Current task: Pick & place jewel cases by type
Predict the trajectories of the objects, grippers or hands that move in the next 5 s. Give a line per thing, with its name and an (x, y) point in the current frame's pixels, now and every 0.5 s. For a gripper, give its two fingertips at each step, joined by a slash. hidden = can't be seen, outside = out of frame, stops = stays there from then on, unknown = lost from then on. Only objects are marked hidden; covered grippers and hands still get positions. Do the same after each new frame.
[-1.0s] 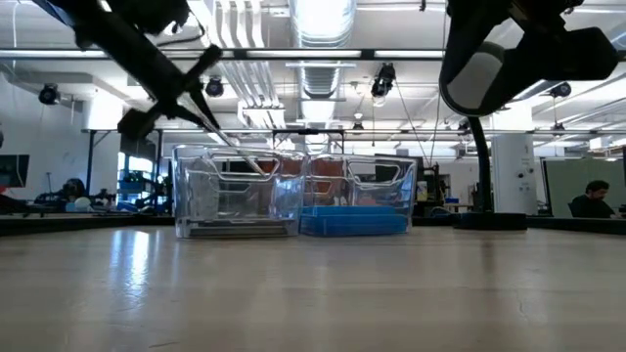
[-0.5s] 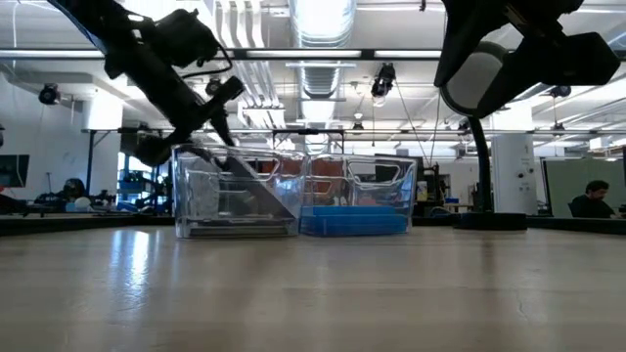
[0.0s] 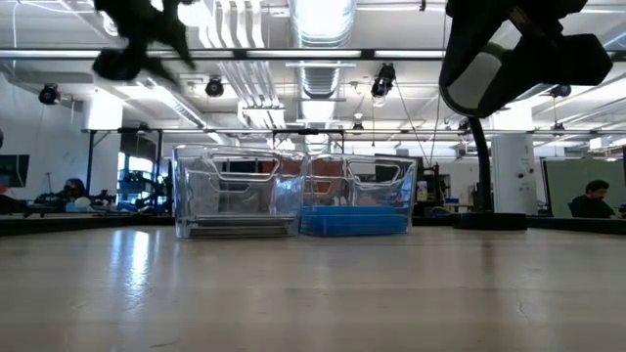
robot's left gripper: (177, 99)/(190, 87) (188, 10)/outside (213, 22)/outside (174, 24)/(172, 1) (164, 27)/(161, 7) (159, 27)/(157, 7) (159, 47)/(158, 28) (159, 42)/(157, 23) (163, 19)/outside (152, 24)/(147, 11) (158, 68)/(149, 57)
robot's right gripper: (444, 88)/(476, 116) outside/(459, 34) outside (443, 17)/(431, 53) (476, 57)/(464, 88) (490, 119)/(480, 146) (506, 59)/(490, 91) (507, 70)/(491, 102) (505, 78)/(490, 109) stops

